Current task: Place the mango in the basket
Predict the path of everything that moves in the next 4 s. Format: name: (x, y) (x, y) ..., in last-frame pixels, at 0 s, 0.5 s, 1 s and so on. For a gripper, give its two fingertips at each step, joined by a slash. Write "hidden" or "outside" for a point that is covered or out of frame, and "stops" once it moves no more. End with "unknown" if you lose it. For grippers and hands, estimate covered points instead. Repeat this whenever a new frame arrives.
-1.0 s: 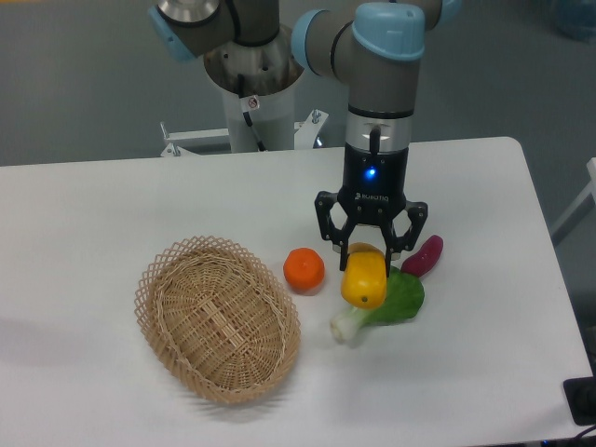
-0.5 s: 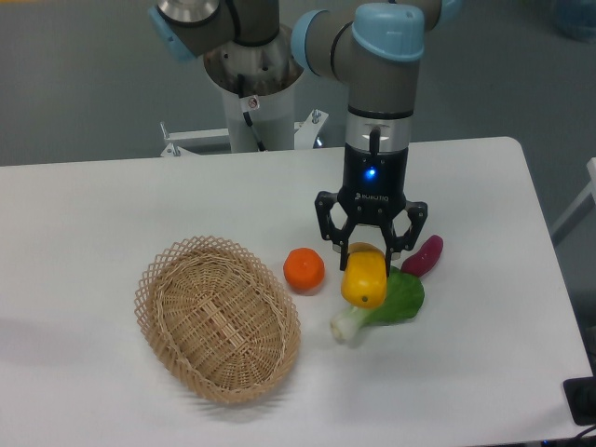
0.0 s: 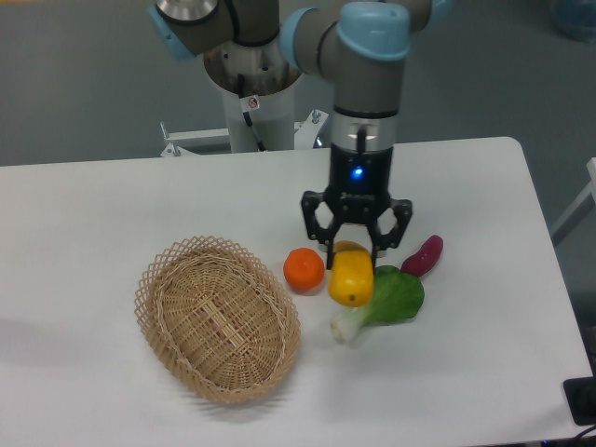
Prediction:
yellow mango: (351, 274) (285, 297) (244, 321) (232, 330) (226, 331) stops
gripper: (372, 270)/(336, 266) (296, 293)/(262, 290) (258, 317)/(229, 314) (249, 325)/(221, 322) (242, 325)/(215, 321) (247, 324)/(199, 317) (282, 319)/(228, 318) (358, 299)/(301, 297) (417, 265)/(358, 256)

